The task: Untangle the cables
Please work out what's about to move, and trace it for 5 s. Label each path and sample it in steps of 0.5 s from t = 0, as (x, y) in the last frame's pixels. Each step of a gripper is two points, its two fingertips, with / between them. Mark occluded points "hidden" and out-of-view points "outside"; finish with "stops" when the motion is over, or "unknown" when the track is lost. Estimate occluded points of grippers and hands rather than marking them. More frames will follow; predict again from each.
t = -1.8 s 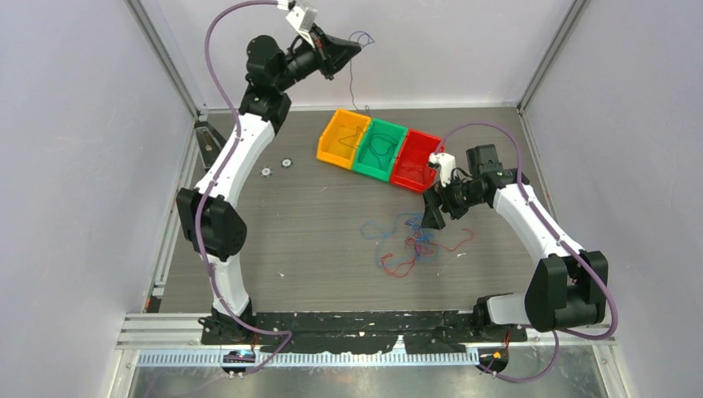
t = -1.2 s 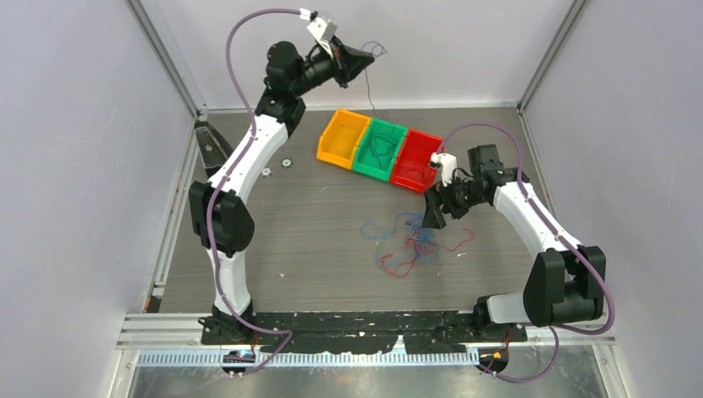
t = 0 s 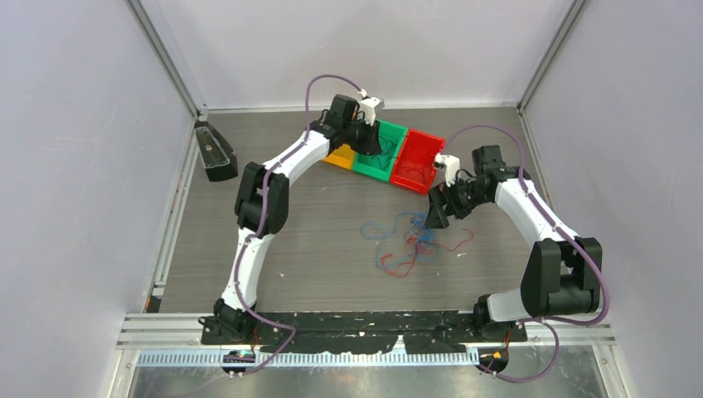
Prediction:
blue cable: (393, 233) (393, 233) (393, 233) (396, 239) (397, 238) (401, 235) (396, 232) (390, 228) (373, 206) (311, 172) (332, 137)
robot's left gripper: (379, 149)/(382, 151) (367, 106)/(388, 122) (345, 184)/(359, 206) (365, 209)/(369, 238) (371, 205)/(377, 223) (373, 215)/(377, 233) (374, 231)/(375, 236) (372, 224)/(372, 225) (332, 183)/(332, 184) (289, 126)/(290, 127) (299, 89)/(300, 91)
robot's right gripper: (426, 226)/(444, 214) (427, 221)/(446, 209) (429, 222)/(431, 219) (404, 221)/(405, 220) (414, 221)/(416, 218) (422, 226)/(426, 223) (417, 228)/(429, 225) (411, 238)/(424, 234) (416, 238)/(422, 234) (409, 241)/(423, 232) (399, 233)/(419, 218)

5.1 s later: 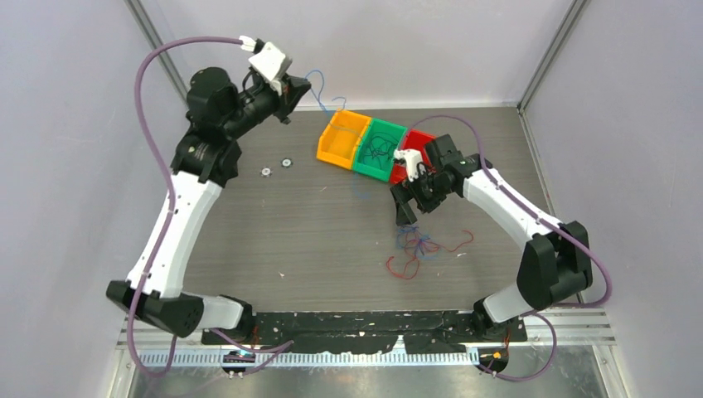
blue cable: (341, 126) (346, 109) (344, 85) (341, 78) (339, 83) (337, 65) (339, 78) (337, 89) (337, 85) (338, 105) (341, 91)
robot's left gripper: (309, 81)/(310, 82) (327, 55)/(328, 56) (328, 64)/(328, 65) (319, 22)/(320, 22) (323, 80)/(324, 81) outside (319, 50)/(320, 50) (323, 39)/(324, 39) (321, 36)/(323, 37) (317, 66)/(318, 67) (317, 46)/(318, 47)
robot's right gripper: (399, 223)/(419, 208) (409, 212)/(430, 200) (413, 212)/(435, 201) (412, 213)/(434, 203) stops

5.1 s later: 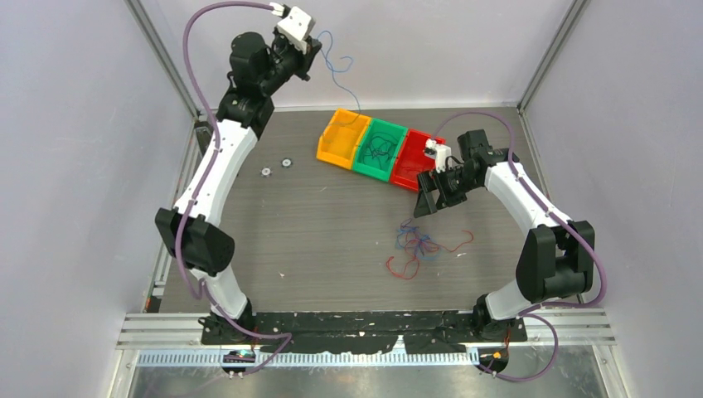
blue cable: (343, 77) (342, 112) (342, 122) (343, 131) (344, 140) stops
blue cable: (416, 242) (416, 242) (416, 242) (416, 242) (416, 242) (416, 242) (416, 242) (408, 240) (394, 233) (383, 231) (377, 217)
purple cable: (414, 237) (414, 237) (414, 237) (414, 237) (414, 237) (414, 237) (414, 237) (407, 238) (394, 232) (387, 232) (385, 232)
red cable: (421, 254) (421, 254) (421, 254) (421, 254) (421, 254) (421, 254) (421, 254) (416, 256) (401, 252) (390, 251) (391, 252)
robot's left gripper: (320, 42)/(321, 43) (329, 81)/(330, 82) (334, 109)/(335, 109) (340, 133)/(340, 133) (336, 134)/(344, 140) (317, 75)/(344, 99) (307, 156)/(331, 176) (317, 206)/(335, 219) (349, 214)/(356, 230) (366, 215)/(367, 233) (367, 224)/(367, 225)
robot's right gripper: (416, 215)/(436, 208) (416, 216)/(436, 209) (416, 218)/(436, 211) (421, 218)/(441, 212) (439, 196)/(460, 193) (438, 207)/(459, 203) (411, 234)/(426, 226) (401, 240)/(401, 239) (383, 224)/(384, 223) (379, 235)/(379, 234) (379, 239)/(380, 238)

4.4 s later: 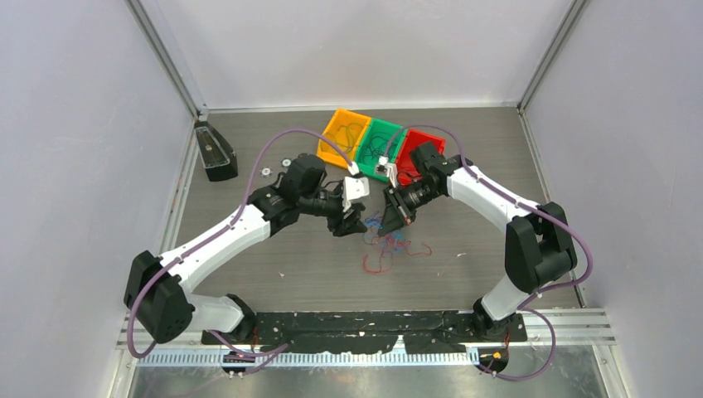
blue cable: (383, 233) (378, 218) (372, 204) (318, 153) (262, 102) (250, 73) (273, 62) (296, 55) (323, 74) (337, 107) (343, 135)
robot's left gripper: (366, 212)/(368, 230) (367, 227)/(367, 228) (347, 164)/(347, 165) (299, 116)/(300, 117) (230, 30)/(231, 31) (237, 33)/(238, 33) (278, 42)/(279, 42) (284, 16)/(285, 16) (307, 17)/(308, 17) (330, 75)/(331, 76) (337, 125)/(338, 126)
robot's right gripper: (379, 234)/(380, 233) (378, 239)/(378, 238) (390, 241)/(392, 239) (395, 239)/(399, 236) (404, 244)/(408, 241) (400, 247)/(410, 239) (395, 221)/(411, 210) (408, 203)/(427, 195) stops

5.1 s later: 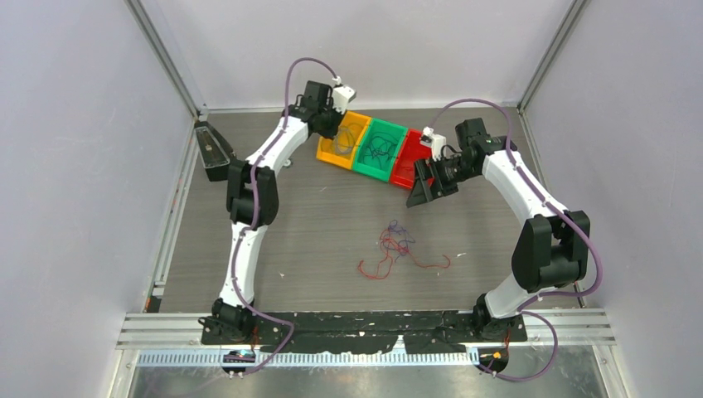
purple cable: (400, 236) (400, 236) (400, 236) (400, 236) (391, 230) (382, 224) (377, 222) (381, 209) (380, 210) (379, 212) (374, 210)
red cable: (395, 256) (395, 256) (395, 256) (395, 256) (395, 255) (391, 253) (386, 252) (349, 240) (356, 243) (366, 242) (353, 248)
robot's left gripper: (336, 132)/(337, 132) (333, 126)/(341, 134) (329, 108)/(343, 124) (339, 229)/(348, 239) (341, 226)/(350, 237) (347, 219)/(358, 231) (364, 223)/(365, 224) (325, 206)/(325, 206) (329, 213)/(329, 213) (353, 200)/(354, 200) (319, 213)/(320, 214)
robot's right gripper: (408, 205)/(426, 199) (409, 206)/(426, 201) (412, 213)/(429, 205) (399, 240)/(414, 229) (397, 234)/(397, 234) (387, 220)/(387, 219) (384, 227)/(385, 226) (420, 214)/(421, 214) (430, 210)/(430, 209) (405, 202)/(406, 202) (420, 204)/(420, 203)

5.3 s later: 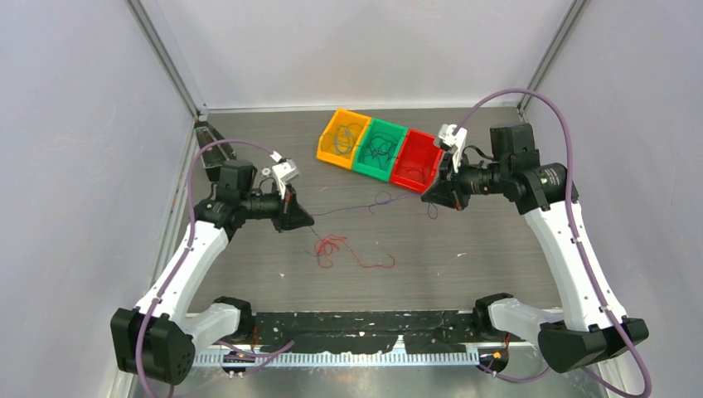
purple cable: (371, 209) (400, 217) (398, 227) (398, 230) (399, 232) (399, 231) (400, 232) (399, 232) (390, 222) (379, 205) (399, 212)
red cable: (344, 252) (375, 253) (376, 258) (376, 258) (376, 259) (376, 259) (376, 260) (375, 261) (376, 251) (380, 240) (398, 278)
robot's left gripper: (314, 220)/(314, 221) (338, 191)/(341, 220) (380, 196)/(373, 229) (387, 225)/(385, 233) (376, 222)/(376, 232) (383, 214)/(385, 229) (389, 206)/(394, 222) (386, 215)/(389, 237) (376, 188)/(385, 199) (330, 188)/(335, 190) (314, 209)/(324, 213)
robot's right gripper: (423, 197)/(423, 196) (411, 201)/(411, 200) (407, 218)/(407, 216) (406, 216)/(406, 215) (410, 218)/(410, 217) (408, 217)/(408, 216) (406, 214)/(406, 213) (408, 216)/(408, 215) (401, 212)/(401, 211) (405, 197)/(405, 196) (427, 161)/(426, 160)

